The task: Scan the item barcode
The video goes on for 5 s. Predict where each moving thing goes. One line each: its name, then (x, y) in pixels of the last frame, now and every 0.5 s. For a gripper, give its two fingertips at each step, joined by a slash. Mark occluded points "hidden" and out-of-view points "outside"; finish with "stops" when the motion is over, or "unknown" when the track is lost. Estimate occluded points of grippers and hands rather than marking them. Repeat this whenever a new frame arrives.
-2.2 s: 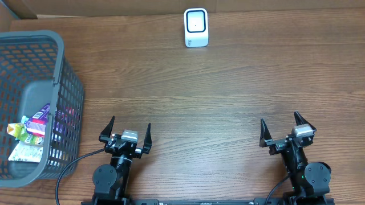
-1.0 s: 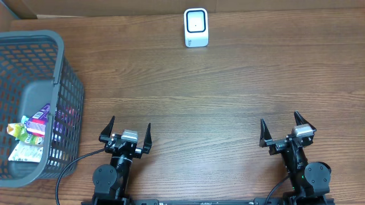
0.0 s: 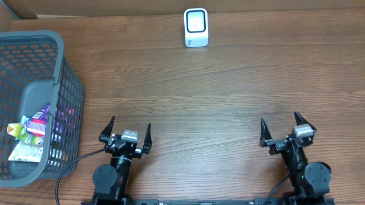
purple packet: (48, 121) (48, 121) (48, 121) (48, 121) (48, 121) hidden (48, 121) (48, 121) (48, 121) (54, 116) (77, 95)
robot's left gripper: (116, 118)/(147, 125) (116, 118)/(147, 125) (117, 119)/(147, 126) (107, 117)/(141, 124) (98, 81)/(135, 90) (98, 58)/(137, 66) (58, 90)/(92, 69) (16, 145)/(26, 109) (42, 149)/(53, 119) (53, 135)/(57, 123) (50, 124)/(50, 124)
robot's right gripper: (263, 119)/(294, 112) (263, 119)/(294, 112) (262, 120)/(294, 111) (263, 110)/(296, 99) (257, 85)/(290, 71) (252, 79)/(282, 66) (247, 75)/(276, 66) (247, 78)/(276, 70) stops

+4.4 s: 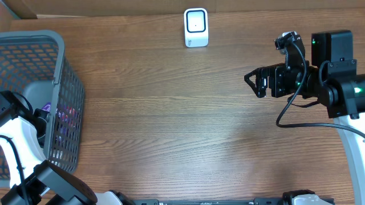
purple packet: (50, 120) (72, 99) (95, 77) (121, 63) (162, 79) (203, 95) (228, 104) stops
robot's left gripper: (53, 136)/(57, 124) (56, 128)/(56, 128) (7, 89)/(7, 89) (130, 73)/(130, 73) (198, 91)/(198, 91) (213, 109)/(227, 106) (158, 70)/(187, 62) (27, 116)/(49, 84) (20, 143)/(31, 114) (31, 147)/(43, 122) (42, 147)/(48, 136)

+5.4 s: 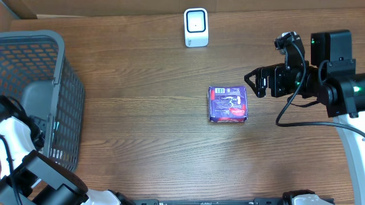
green and yellow pouch: hidden hidden (81, 46) (122, 66) (162, 86) (195, 102) stops
robot's left gripper: (42, 141)/(44, 137) (26, 120)/(28, 116) (87, 74)/(92, 72) (174, 107)/(178, 107) (190, 118)/(197, 116) (178, 92)/(188, 90) (23, 102)/(44, 75) (8, 127)/(18, 103) (24, 134)/(35, 112) (33, 143)/(46, 118) (31, 145)/(44, 123)

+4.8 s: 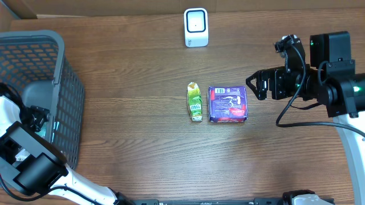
teal packet: (37, 130) (36, 130) (36, 121) (24, 77) (103, 56) (150, 78) (177, 102) stops
robot's left gripper: (32, 146)/(45, 122) (37, 135)/(41, 128) (46, 127)/(48, 122) (19, 77)/(22, 73) (106, 47)/(110, 46) (166, 89)/(169, 89) (161, 97)/(176, 94) (105, 56)/(126, 48) (20, 111)/(37, 89) (29, 139)/(38, 119) (54, 159)/(60, 141)

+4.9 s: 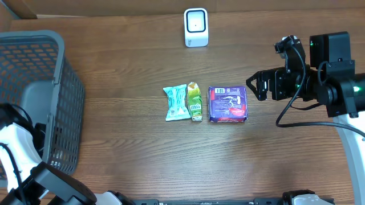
white tube with gold cap: (34, 153) (34, 153) hidden hidden (18, 121) (57, 99) (121, 63) (156, 96) (157, 101) (157, 106) (157, 106)
robot's left gripper: (52, 156)/(59, 138) (52, 167)/(60, 142) (51, 166)/(59, 142) (57, 155)/(57, 154) (50, 141)/(51, 140) (25, 80)/(26, 79) (125, 81)/(126, 81) (157, 109)/(158, 109) (150, 114)/(168, 111) (142, 88)/(167, 84) (126, 53)/(161, 49)
robot's right gripper: (248, 83)/(276, 76) (244, 83)/(271, 78) (243, 83)/(270, 78) (243, 83)/(270, 78) (243, 83)/(270, 78) (243, 83)/(270, 78) (243, 83)/(270, 78) (243, 83)/(270, 78) (243, 83)/(270, 78) (245, 83)/(273, 78) (245, 85)/(269, 84)

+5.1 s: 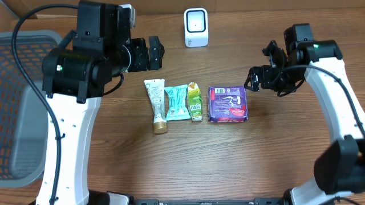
purple packet: (228, 104) (228, 104) (228, 105) (230, 98) (233, 63) (228, 64) (223, 64) (221, 66) (221, 66) (221, 66) (218, 57)
robot's left gripper: (127, 54)/(161, 50) (126, 55)/(161, 50) (126, 55)/(161, 50) (126, 55)/(161, 50) (126, 55)/(161, 50) (126, 55)/(161, 50) (126, 62)/(160, 58) (117, 82)/(152, 87) (108, 107)/(145, 116) (119, 134)/(152, 141) (115, 134)/(148, 138)
robot's right gripper: (246, 87)/(270, 88) (239, 99)/(258, 101) (232, 109)/(244, 111) (239, 110)/(241, 110) (241, 64)/(243, 64) (236, 69)/(238, 69) (236, 69)/(237, 69) (233, 70)/(234, 70) (234, 70)/(235, 70) (234, 70)/(235, 70) (229, 60)/(230, 59)

